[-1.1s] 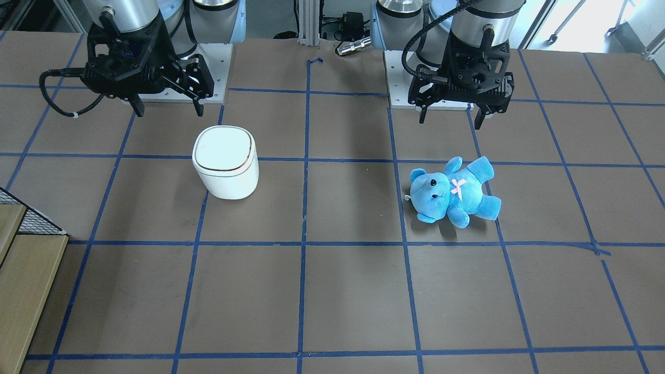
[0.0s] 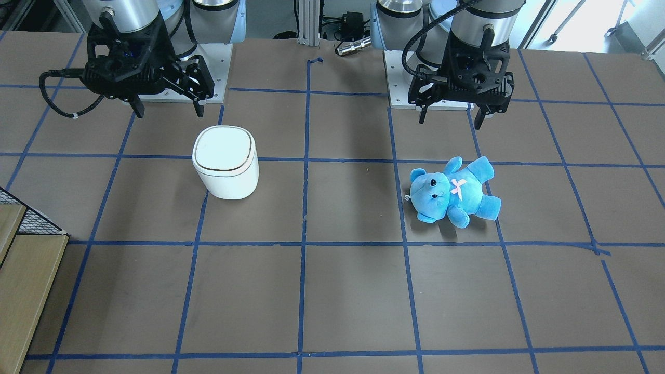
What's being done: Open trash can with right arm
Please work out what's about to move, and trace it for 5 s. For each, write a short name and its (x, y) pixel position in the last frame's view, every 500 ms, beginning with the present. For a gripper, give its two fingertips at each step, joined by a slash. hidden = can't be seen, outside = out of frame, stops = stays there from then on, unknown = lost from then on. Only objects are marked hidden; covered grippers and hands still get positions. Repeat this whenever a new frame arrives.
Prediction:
left gripper: (140, 116)/(201, 115) (141, 117)/(201, 116) (142, 117)/(201, 116) (145, 118)/(201, 117) (149, 119)/(200, 119) (153, 119)/(199, 120) (163, 127)/(199, 128) (178, 139)/(200, 140) (192, 151)/(200, 152) (196, 156)/(202, 157) (197, 160)/(204, 161)

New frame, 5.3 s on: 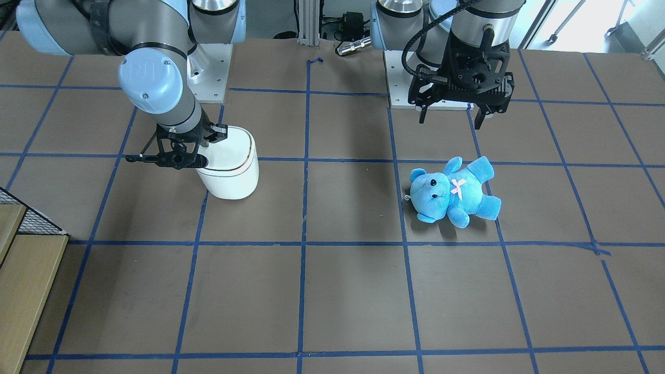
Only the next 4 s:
left gripper: (198, 162)/(205, 163) (189, 156)/(204, 158) (180, 149)/(203, 154) (170, 143)/(202, 149) (151, 133)/(200, 137) (140, 128)/(199, 131) stops

